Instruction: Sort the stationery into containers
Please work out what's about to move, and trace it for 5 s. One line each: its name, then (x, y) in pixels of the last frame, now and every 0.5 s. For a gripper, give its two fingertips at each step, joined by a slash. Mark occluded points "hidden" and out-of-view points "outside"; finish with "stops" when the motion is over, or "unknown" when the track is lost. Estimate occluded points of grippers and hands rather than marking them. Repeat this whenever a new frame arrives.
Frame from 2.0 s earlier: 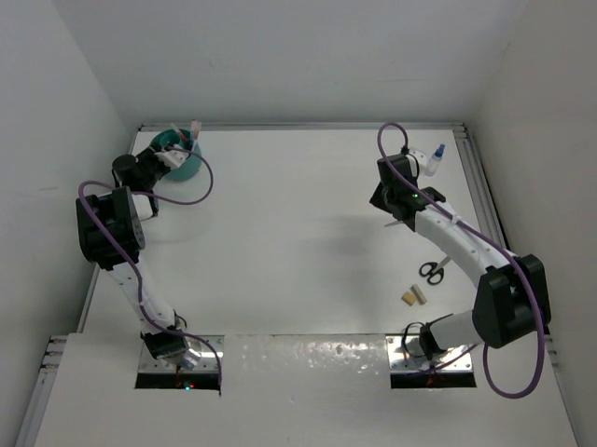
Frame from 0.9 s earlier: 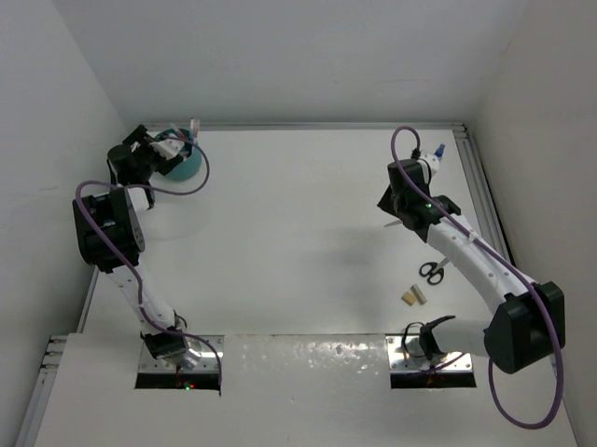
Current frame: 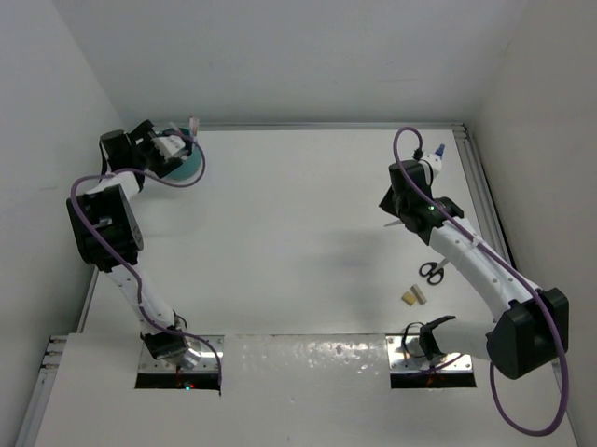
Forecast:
black-handled scissors: (407, 220) (407, 220) (407, 220) (407, 220) (407, 220) (407, 220) (407, 219) (407, 217) (408, 216) (391, 215) (372, 213)
robot's left gripper: (152, 132)/(171, 157) (152, 134)/(169, 160) (135, 119)/(162, 137) (98, 112)/(127, 108) (175, 144)/(194, 142) (195, 147)/(213, 147) (194, 148)/(212, 148) (194, 150)/(213, 149) (195, 150)/(213, 149) (198, 151)/(216, 151) (233, 155)/(244, 158)
robot's right gripper: (386, 198)/(390, 200) (387, 198)/(391, 200) (393, 203)/(400, 206) (407, 224)/(409, 226) (424, 225)/(426, 226) (425, 225)/(427, 227) (425, 222)/(426, 224) (422, 219)/(424, 221) (425, 221)/(425, 221) (424, 221)/(424, 221) (392, 204)/(392, 204)

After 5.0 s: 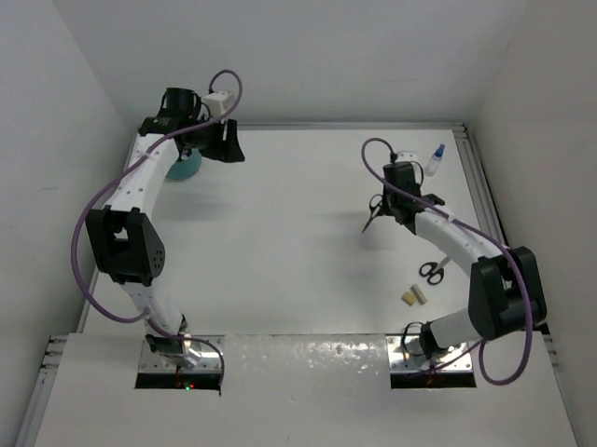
black-handled scissors: (373, 213) (337, 205) (304, 197) (303, 194) (295, 180) hidden hidden hidden (153, 136) (156, 139) (159, 139)
robot's left gripper: (233, 155)/(244, 158) (289, 169)/(295, 182) (300, 168)/(310, 177) (301, 173)/(306, 178) (292, 166)/(292, 166) (135, 94)/(135, 94) (136, 107)/(136, 107) (140, 109)/(140, 109) (152, 130)/(153, 130) (148, 130)/(159, 130) (140, 78)/(158, 81)
robot's right gripper: (391, 204)/(391, 204) (331, 176)/(331, 176) (317, 175)/(317, 175) (317, 172)/(317, 172) (308, 177)/(326, 169) (307, 176)/(326, 169) (306, 161)/(324, 155) (309, 167)/(327, 161) (309, 167)/(327, 161) (312, 166)/(330, 160) (422, 218)/(430, 224)

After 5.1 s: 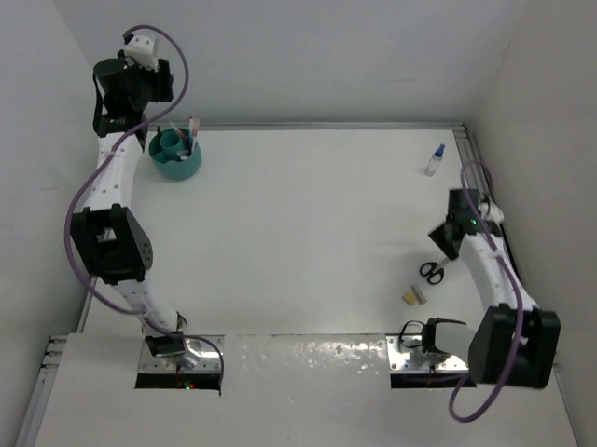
black-handled scissors: (438, 266) (441, 265) (443, 264) (443, 263) (420, 251) (397, 239) (374, 227) (351, 215) (329, 203) (306, 191) hidden
robot's left gripper: (150, 73)/(168, 77) (194, 114)/(205, 116) (195, 117)/(207, 117) (196, 117)/(208, 118) (212, 119)/(223, 121) (289, 182)/(288, 201) (314, 188)/(309, 204) (310, 182)/(307, 194) (306, 188)/(303, 197) (303, 194)/(303, 195) (212, 88)/(213, 89)
robot's right gripper: (435, 240)/(443, 249) (446, 271)/(449, 279) (438, 281)/(441, 288) (443, 275)/(443, 275) (439, 252)/(439, 252) (394, 197)/(394, 197) (333, 193)/(333, 193) (325, 198)/(325, 198) (319, 198)/(319, 198) (313, 193)/(319, 194) (358, 151)/(373, 156)

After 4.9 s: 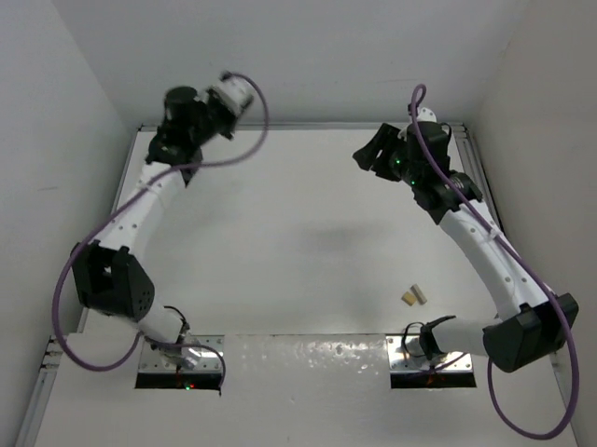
black-handled scissors: hidden (160, 139) (160, 139) (160, 139) (157, 148) (160, 158) (164, 163) (164, 164) (163, 165) hidden hidden
black-handled scissors: hidden (127, 101) (141, 127) (145, 138) (151, 150) hidden hidden hidden hidden (151, 154) (151, 154)
robot's left gripper: (239, 106)/(240, 107) (118, 89)/(119, 89) (131, 111)/(132, 111) (140, 128)/(141, 128) (146, 138)/(147, 137) (157, 146)/(158, 146) (155, 153)/(164, 152) (137, 146)/(154, 143) (169, 118)/(188, 120) (209, 159)/(227, 165) (208, 159)/(227, 165)
robot's right gripper: (355, 154)/(371, 159) (347, 163)/(361, 168) (345, 162)/(358, 167) (346, 163)/(359, 169) (354, 163)/(367, 168) (361, 168)/(374, 173) (365, 168)/(378, 173) (366, 173)/(383, 181) (400, 249)/(416, 259) (422, 276)/(433, 295) (421, 287)/(427, 306)

